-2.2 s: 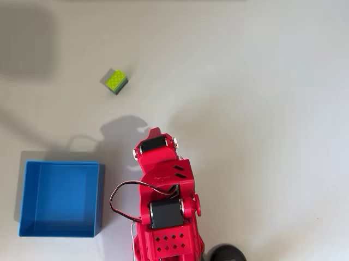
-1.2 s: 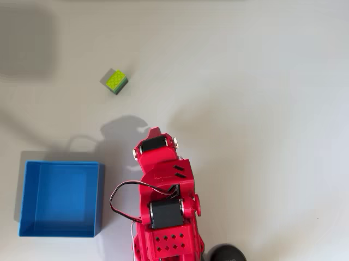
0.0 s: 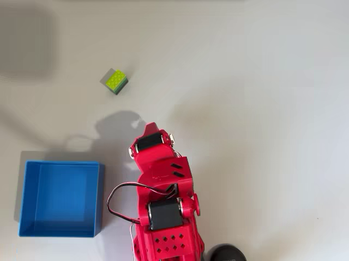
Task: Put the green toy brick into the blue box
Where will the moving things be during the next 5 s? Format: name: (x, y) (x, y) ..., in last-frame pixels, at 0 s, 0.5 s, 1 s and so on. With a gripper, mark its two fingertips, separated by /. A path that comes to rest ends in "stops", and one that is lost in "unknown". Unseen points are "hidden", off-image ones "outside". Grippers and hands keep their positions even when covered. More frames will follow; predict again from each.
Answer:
green toy brick: (117, 82) (117, 82) (117, 82) hidden hidden hidden hidden hidden hidden hidden (47, 184)
red robot gripper: (151, 123)/(153, 130) (141, 106)/(146, 118) (124, 70)/(133, 95) (125, 66)/(132, 97) (119, 67)/(127, 94) (113, 70)/(121, 91) (111, 76)/(117, 89) (101, 78)/(108, 92) (82, 92)/(91, 105) (54, 134)/(63, 145) (44, 170)/(50, 183)

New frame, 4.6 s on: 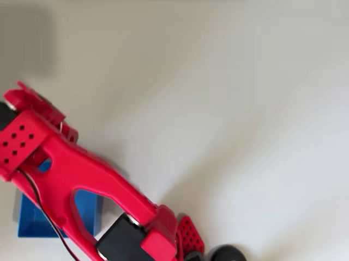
green toy brick: hidden (47, 184) (43, 189) (40, 187) (55, 193) (56, 193) hidden (54, 194) stops
red robot gripper: (50, 139)/(59, 151) (43, 175)/(48, 188) (40, 183)/(43, 196) (36, 181)/(40, 194) (34, 179)/(47, 198) (37, 163)/(52, 183) (70, 120)/(84, 142) (134, 100)/(142, 122) (158, 124)/(161, 137) (163, 137)/(164, 143) (163, 136)/(164, 142)

